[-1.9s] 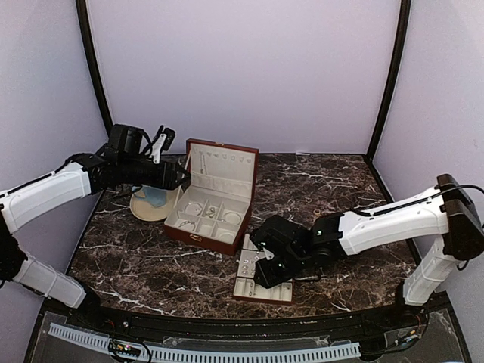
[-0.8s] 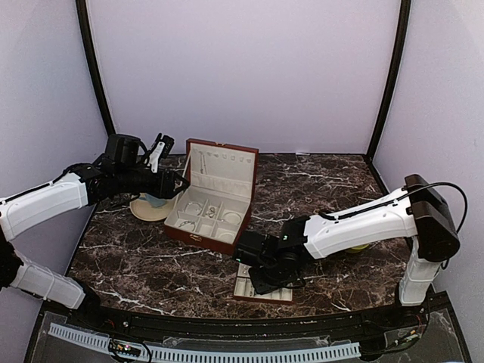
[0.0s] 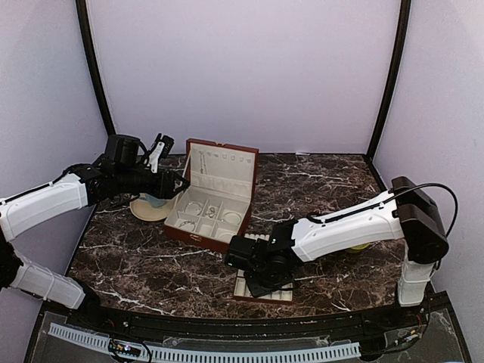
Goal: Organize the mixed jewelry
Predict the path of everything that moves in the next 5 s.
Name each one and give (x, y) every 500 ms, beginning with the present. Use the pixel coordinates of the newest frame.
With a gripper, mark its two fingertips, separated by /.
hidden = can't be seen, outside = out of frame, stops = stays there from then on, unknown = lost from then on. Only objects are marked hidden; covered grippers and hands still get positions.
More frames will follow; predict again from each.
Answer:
small silver earring: hidden hidden hidden (253, 222) (247, 223) (243, 226) stops
robot's left gripper: (175, 179)/(188, 184) (172, 177)/(185, 181) (181, 177)/(191, 182) (217, 201)/(220, 209) (233, 217)/(232, 238) (240, 215)/(239, 235) (242, 221)/(242, 234) (244, 223)/(243, 239) (244, 227)/(244, 236) stops
robot's right gripper: (263, 287)/(263, 287) (262, 272)/(262, 272) (264, 256)/(265, 256) (256, 231)/(256, 231) (247, 222)/(248, 222) (248, 231)/(248, 231) (247, 234)/(247, 234) (246, 234)/(246, 234) (246, 234)/(246, 234) (246, 234)/(246, 234) (254, 230)/(253, 230)

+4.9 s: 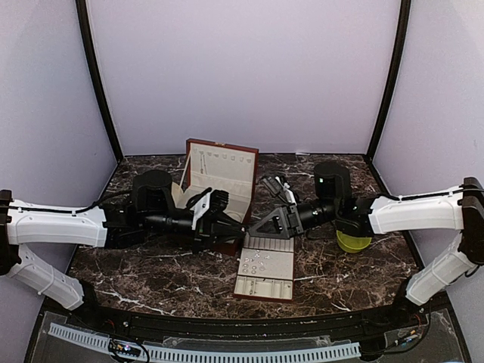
small silver earring: (244, 229) (239, 236) (243, 258) hidden hidden hidden hidden hidden hidden hidden hidden
robot's left gripper: (244, 228)/(244, 234) (239, 236)/(240, 241) (243, 252)/(244, 255) (261, 263)/(264, 266) (254, 273)/(257, 275) stops
robot's right gripper: (250, 233)/(250, 233) (277, 207)/(278, 206) (285, 209)/(288, 207) (289, 213)/(293, 209) (290, 214)/(295, 210) (290, 214)/(294, 210) (291, 214)/(295, 210) stops

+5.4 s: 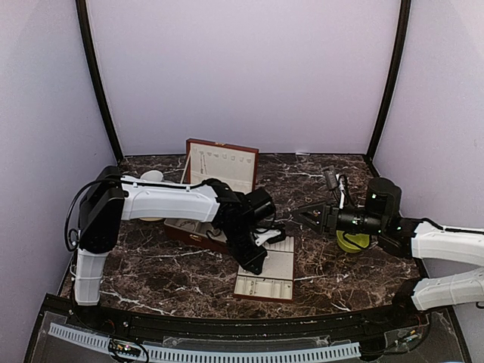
robot's left gripper: (257, 271)/(259, 273) (266, 268)/(268, 271) (268, 262)/(271, 265) (264, 267)/(267, 269) (259, 269)/(261, 272) stops
robot's right gripper: (294, 213)/(299, 209) (299, 199)/(304, 194) (304, 205)/(311, 201) (302, 207)/(309, 203) (301, 208)/(309, 205) (300, 210)/(308, 206) stops

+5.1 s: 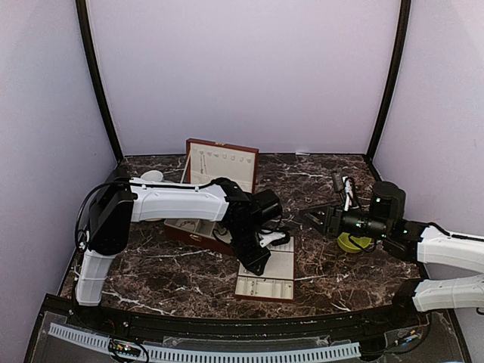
robot's left gripper: (257, 271)/(261, 275) (259, 269)/(263, 274) (262, 266)/(266, 270) (242, 235)/(248, 240) (192, 183)/(201, 186) (149, 159)/(173, 164) (144, 155)/(170, 160) (144, 155)/(170, 160) (139, 156)/(166, 161) (117, 148)/(145, 150) (116, 150)/(144, 151)
robot's right gripper: (301, 213)/(308, 209) (301, 213)/(308, 209) (302, 211)/(310, 208) (300, 224)/(309, 221) (267, 252)/(276, 250) (256, 265)/(261, 264) (253, 270)/(257, 269) (253, 270)/(257, 269) (251, 236)/(265, 234) (299, 215)/(313, 216) (302, 216)/(309, 216)

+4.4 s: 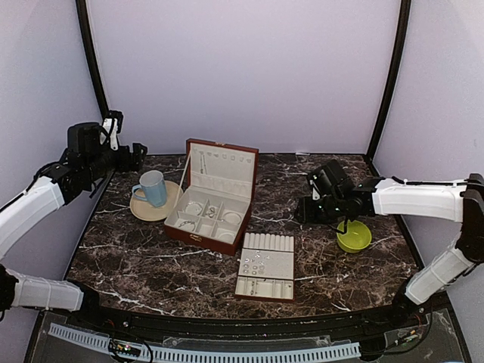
small gold earring: (306, 228) (306, 228) hidden hidden hidden hidden hidden hidden (273, 195) (253, 194) (245, 200)
robot's left gripper: (118, 148)/(146, 149) (116, 149)/(144, 151) (117, 150)/(144, 152) (117, 150)/(145, 152) (117, 150)/(145, 152) (117, 150)/(145, 152) (119, 151)/(146, 153) (140, 154)/(160, 159) (213, 190)/(220, 207) (240, 200)/(242, 217) (242, 201)/(243, 213)
robot's right gripper: (296, 214)/(310, 215) (303, 216)/(310, 216) (300, 220)/(306, 220) (302, 223)/(306, 223) (302, 225)/(305, 225) (303, 224)/(303, 224) (303, 223)/(304, 223) (296, 209)/(297, 209) (274, 191)/(274, 191) (255, 194)/(255, 194) (247, 199)/(247, 199)

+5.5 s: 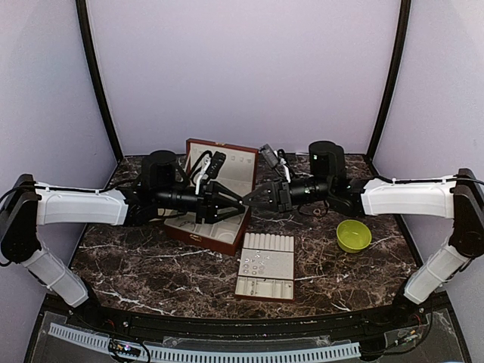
small gold earring: (241, 202) (240, 200) (240, 200) (242, 202) (251, 216) (260, 229) (265, 236) hidden hidden hidden hidden
robot's left gripper: (243, 201)/(244, 210) (243, 203)/(244, 208) (244, 205)/(244, 207) (244, 206)/(244, 207) (244, 208)/(245, 210) (255, 224)/(255, 225) (266, 252)/(266, 254) (266, 260)/(266, 261) (262, 267)/(262, 268) stops
robot's right gripper: (243, 202)/(243, 202) (243, 201)/(243, 201) (243, 201)/(243, 201) (243, 201)/(243, 200) (249, 200)/(250, 198) (276, 190)/(281, 190) (291, 211)/(297, 210) (299, 216)/(304, 215) (306, 210)/(311, 209) stops

